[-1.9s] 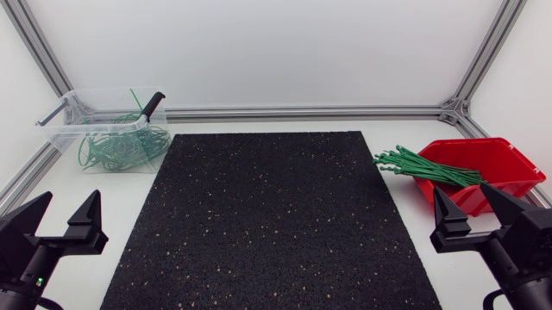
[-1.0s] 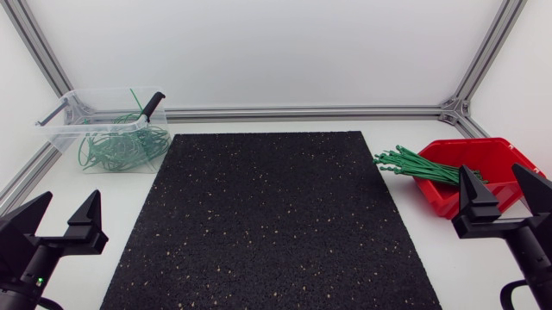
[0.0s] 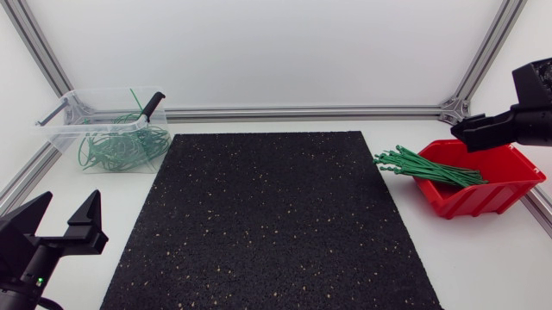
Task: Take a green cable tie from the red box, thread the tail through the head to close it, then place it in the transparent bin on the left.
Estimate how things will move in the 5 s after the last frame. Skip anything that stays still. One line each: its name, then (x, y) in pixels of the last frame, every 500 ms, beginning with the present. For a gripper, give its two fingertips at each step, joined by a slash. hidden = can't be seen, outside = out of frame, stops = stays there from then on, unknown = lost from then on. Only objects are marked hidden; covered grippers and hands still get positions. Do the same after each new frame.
right gripper: (451, 131)/(470, 121) (432, 162)/(448, 140) (425, 185)/(431, 158) (413, 192)/(414, 167) (416, 198)/(416, 175) (424, 205)/(423, 183) (425, 201)/(423, 179) (423, 195)/(422, 173) (421, 188)/(421, 167) (417, 190)/(416, 177) (415, 190)/(414, 185)

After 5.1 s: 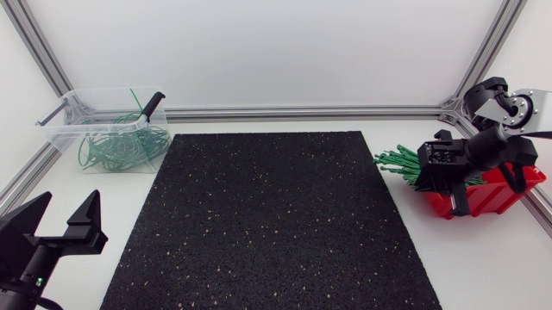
green cable tie: (450, 181) (451, 183) (454, 189) (457, 195) (459, 193) (459, 193) (459, 193) (461, 193) (484, 158) (473, 100) (391, 133)
right gripper: (415, 190)/(414, 187) (417, 192)/(417, 189) (416, 204)/(416, 200) (416, 215)/(416, 210) (430, 207)/(425, 174) (431, 208)/(427, 187) (429, 203)/(427, 192) (429, 203)/(429, 201) (447, 150)/(447, 147) (452, 62)/(451, 59) (380, 86)/(379, 83)

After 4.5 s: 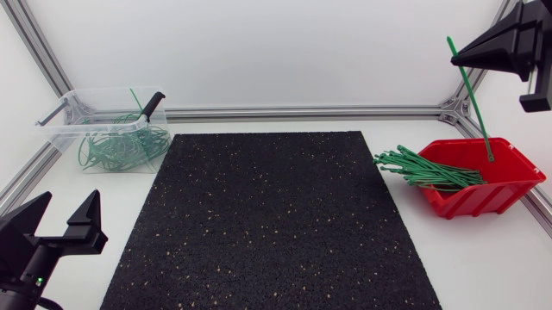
green cable tie: (473, 100) (391, 133) (309, 167) (246, 196) (261, 207) (276, 218) (288, 226) (288, 226) (288, 226) (288, 226) hidden
right gripper: (452, 62)/(451, 59) (380, 86)/(379, 83) (308, 110)/(307, 107) (252, 132)/(253, 128) (262, 145)/(270, 134) (272, 158)/(287, 140) (279, 177)/(297, 153) (275, 215)/(275, 195) (271, 254)/(254, 236) (260, 281)/(239, 264) (258, 283)/(240, 270)

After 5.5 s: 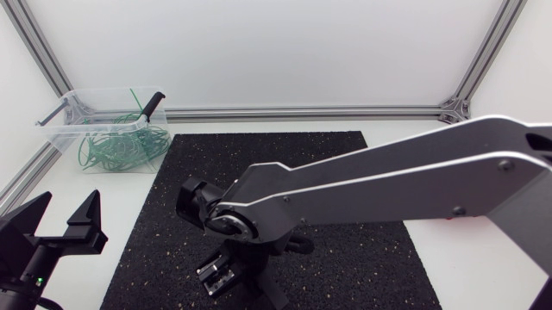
green cable tie: hidden hidden (285, 227) hidden (281, 214) (281, 214) (281, 215) (281, 215) (281, 215) (281, 215) (282, 211)
right gripper: (255, 282)/(243, 272) (253, 280)/(248, 276) (241, 267)/(238, 263) (227, 266)/(223, 260) (227, 248)/(220, 226) (224, 238)/(219, 220) (227, 238)/(223, 224) (232, 240)/(228, 228) (232, 237)/(229, 233) (230, 235)/(228, 233) (227, 225)/(225, 222)

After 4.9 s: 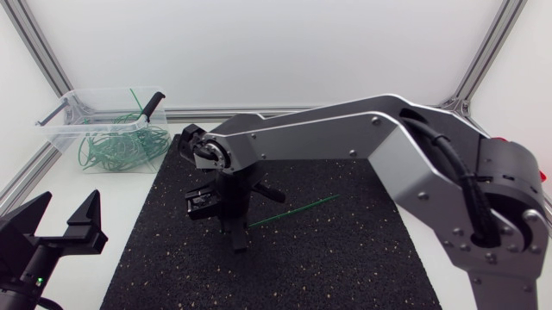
green cable tie: (281, 215) (284, 193) (296, 160) (299, 169) (302, 177) (304, 181) (296, 180) (291, 185) stops
left gripper: (49, 192)/(97, 190) (54, 191)/(102, 190) (76, 165)/(116, 171) (134, 147)/(164, 156) (191, 128)/(211, 142) (243, 115)/(255, 132) (260, 115)/(268, 121) (275, 121)/(277, 123) stops
right gripper: (228, 233)/(226, 231) (225, 191)/(223, 189) (238, 127)/(235, 124) (250, 121)/(248, 118) (263, 114)/(261, 111) (274, 108)/(273, 106) (272, 97)/(272, 95) (267, 100)/(267, 97) (268, 104)/(268, 102) (269, 100)/(269, 97) (269, 100)/(269, 97)

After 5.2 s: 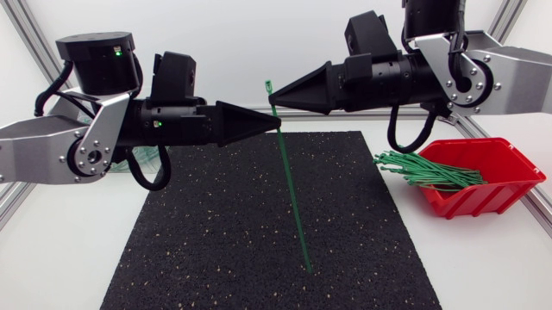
green cable tie: (292, 184) (292, 184) (284, 181) (277, 177) (272, 175) (275, 179) (277, 181) (273, 180) stops
left gripper: (279, 121)/(281, 124) (278, 122)/(279, 125) (272, 116)/(273, 119) (265, 110)/(266, 113) (261, 106)/(262, 108) (265, 108)/(266, 111) (267, 110)/(268, 113) (263, 108)/(265, 111) (258, 95)/(259, 98) (257, 92)/(258, 95) (256, 90)/(257, 93)
right gripper: (269, 101)/(269, 98) (269, 104)/(269, 102) (267, 116)/(268, 113) (265, 128)/(267, 125) (264, 136)/(266, 133) (263, 130)/(265, 127) (263, 125)/(263, 122) (260, 130)/(260, 127) stops

